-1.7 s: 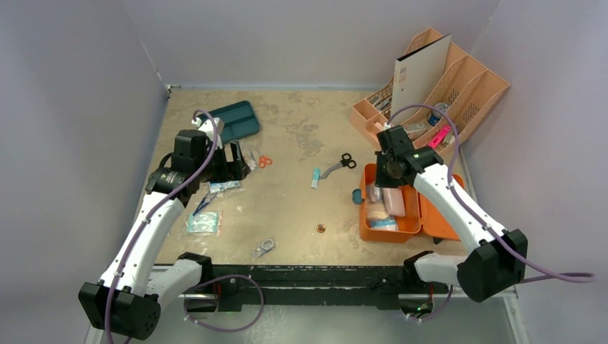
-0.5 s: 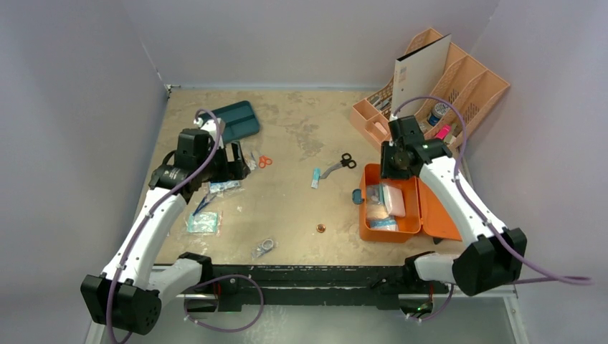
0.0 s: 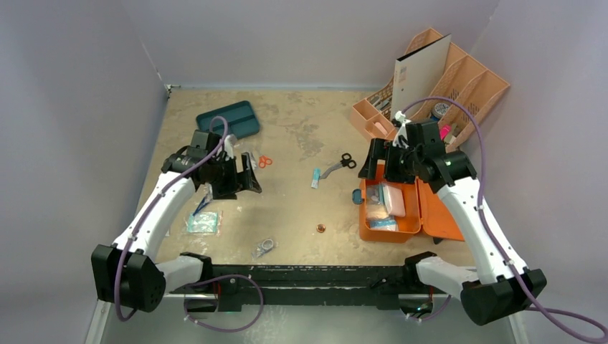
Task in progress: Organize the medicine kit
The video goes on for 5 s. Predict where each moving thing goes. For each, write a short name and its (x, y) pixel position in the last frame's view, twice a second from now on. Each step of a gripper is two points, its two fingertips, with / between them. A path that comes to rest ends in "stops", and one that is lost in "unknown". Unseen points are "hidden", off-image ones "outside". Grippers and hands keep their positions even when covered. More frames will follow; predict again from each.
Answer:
small clear bag with tape roll: (264, 247) (264, 247) (264, 247) (269, 242) (270, 240) (269, 240) (271, 240) (284, 231) (304, 211) (321, 214) (325, 224)
robot's left gripper: (239, 196)/(261, 190) (255, 229)/(275, 223) (260, 247)/(276, 242) (282, 246)/(298, 243) (291, 219)/(309, 218) (260, 237)/(280, 238) (267, 239)/(281, 241) (277, 236)/(281, 236) (299, 211)/(303, 211) (319, 201)/(322, 202) (284, 190)/(301, 188)
robot's right gripper: (361, 174)/(386, 177) (361, 177)/(387, 179) (364, 182)/(389, 181) (366, 187)/(392, 185) (368, 189)/(394, 188) (368, 191)/(393, 191) (366, 191)/(391, 191) (363, 192)/(387, 192) (353, 189)/(363, 193) (324, 192)/(334, 194) (323, 202)/(337, 202)

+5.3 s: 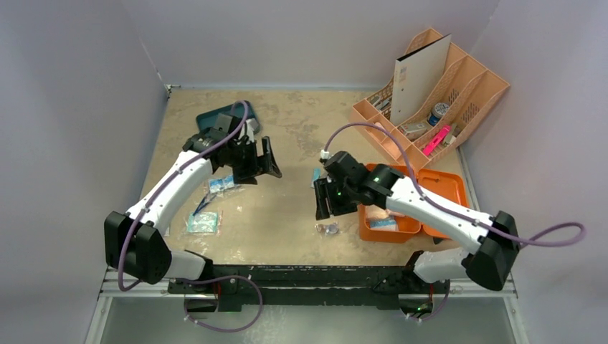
small clear bag with tape roll: (328, 229) (330, 229) (331, 230) (333, 230) (337, 229) (339, 229) (339, 229) (339, 229) (340, 228) (339, 217) (334, 184)
robot's left gripper: (258, 181)/(280, 174) (229, 174)/(253, 166) (216, 179)/(242, 173) (214, 182)/(241, 176) (214, 181)/(241, 176) (214, 180)/(241, 175) (210, 175)/(237, 170) (208, 175)/(236, 169) (208, 174)/(235, 169) (208, 174)/(236, 169) (215, 174)/(243, 169)
robot's right gripper: (317, 217)/(333, 213) (313, 226)/(325, 221) (320, 228)/(331, 224) (318, 229)/(330, 224) (323, 227)/(328, 225) (316, 226)/(325, 220) (324, 221)/(332, 211) (330, 228)/(334, 216) (330, 229)/(332, 221) (330, 221)/(330, 221) (323, 178)/(323, 178)

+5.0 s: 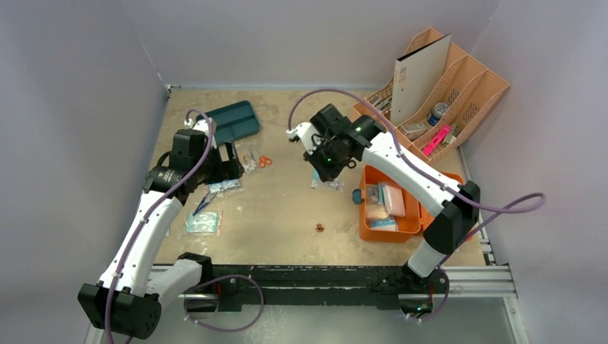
small clear bag with tape roll: (333, 184) (390, 167) (398, 192) (386, 197) (377, 196) stops
clear bag of bandages: (250, 160) (250, 160) (250, 160) (250, 160) (250, 160) (250, 160) (250, 160) (250, 160) (253, 158) (265, 163) (278, 174)
robot's left gripper: (215, 174)/(243, 169) (218, 173)/(245, 169) (219, 173)/(246, 169) (219, 173)/(246, 170) (221, 181)/(248, 177) (222, 174)/(245, 169) (238, 153)/(253, 149) (242, 156)/(248, 155) (246, 154)/(247, 153) (260, 145)/(261, 145) (288, 171)/(289, 171)
robot's right gripper: (323, 179)/(323, 179) (380, 154)/(380, 154) (395, 181)/(395, 181) (386, 190)/(390, 191) (381, 176)/(395, 180) (366, 179)/(384, 181) (364, 177)/(390, 179) (367, 176)/(393, 178) (364, 177)/(390, 178) (352, 171)/(372, 175) (306, 166)/(323, 170)

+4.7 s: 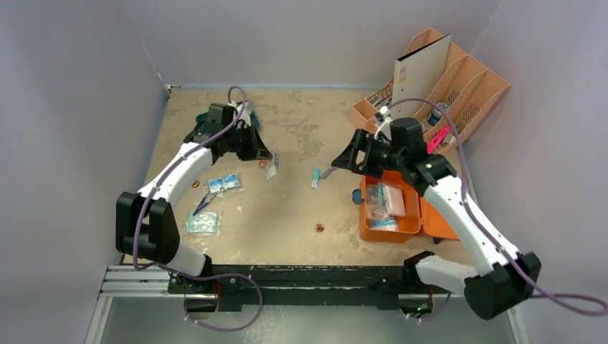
clear bag of bandages: (272, 166) (283, 180) (293, 191) (312, 191) (357, 193) (388, 197) (392, 201) (390, 201) (387, 200) (383, 201) (378, 202)
robot's left gripper: (271, 156)/(272, 156) (292, 176)/(293, 176) (295, 179)/(296, 179) (287, 179)/(298, 180) (268, 174)/(287, 178) (259, 178)/(280, 184) (252, 176)/(275, 182) (243, 175)/(268, 180) stops
robot's right gripper: (333, 164)/(351, 169) (297, 164)/(312, 167) (298, 168)/(304, 170) (308, 170)/(308, 170) (360, 156)/(360, 156) (393, 171)/(393, 171) (396, 180)/(396, 180) (402, 181)/(402, 181) (393, 181)/(393, 181) (373, 178)/(373, 178) (365, 176)/(377, 175)

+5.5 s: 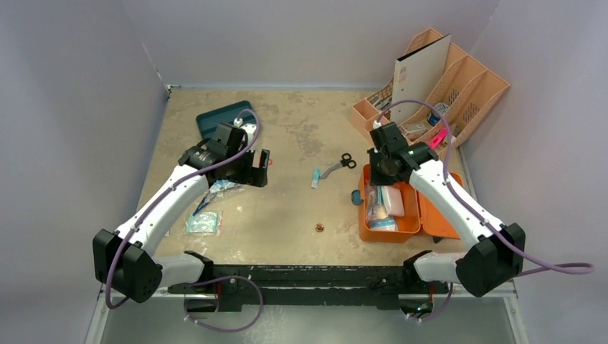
clear bag of blue and white wipes: (225, 186) (225, 186) (225, 186) (225, 186) (225, 186) (224, 185) (248, 188) (274, 191) stops
robot's left gripper: (240, 177)/(266, 182) (239, 177)/(266, 182) (252, 181)/(275, 183) (231, 169)/(254, 164) (228, 180)/(242, 177) (238, 181)/(239, 181) (262, 173)/(263, 173) (288, 178)/(289, 178) (256, 171)/(267, 167) (232, 170)/(252, 166) (225, 167)/(246, 164)
robot's right gripper: (371, 183)/(375, 183) (366, 197)/(367, 197) (367, 182)/(380, 182) (359, 184)/(386, 184) (364, 188)/(391, 188) (359, 188)/(385, 188) (353, 183)/(378, 184) (335, 182)/(356, 184) (317, 188)/(336, 187) (299, 186)/(314, 185) (286, 185)/(299, 183)

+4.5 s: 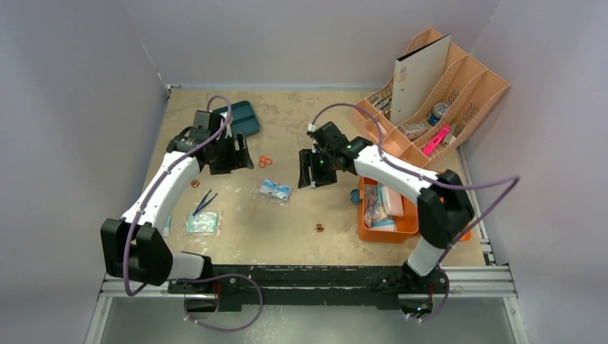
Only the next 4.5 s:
clear bag of blue and white wipes: (274, 191) (273, 191) (272, 192) (272, 192) (287, 186) (331, 170) (374, 172) (381, 189) (388, 195) (385, 200)
robot's left gripper: (232, 170)/(253, 166) (225, 167)/(246, 164) stops
robot's right gripper: (299, 186)/(315, 185) (286, 185)/(299, 183) (286, 188)/(295, 186) (288, 190)/(288, 190) (296, 180)/(296, 180) (336, 163)/(336, 163) (390, 171)/(390, 171) (397, 196)/(397, 196) (402, 198)/(402, 198) (395, 204)/(403, 206)

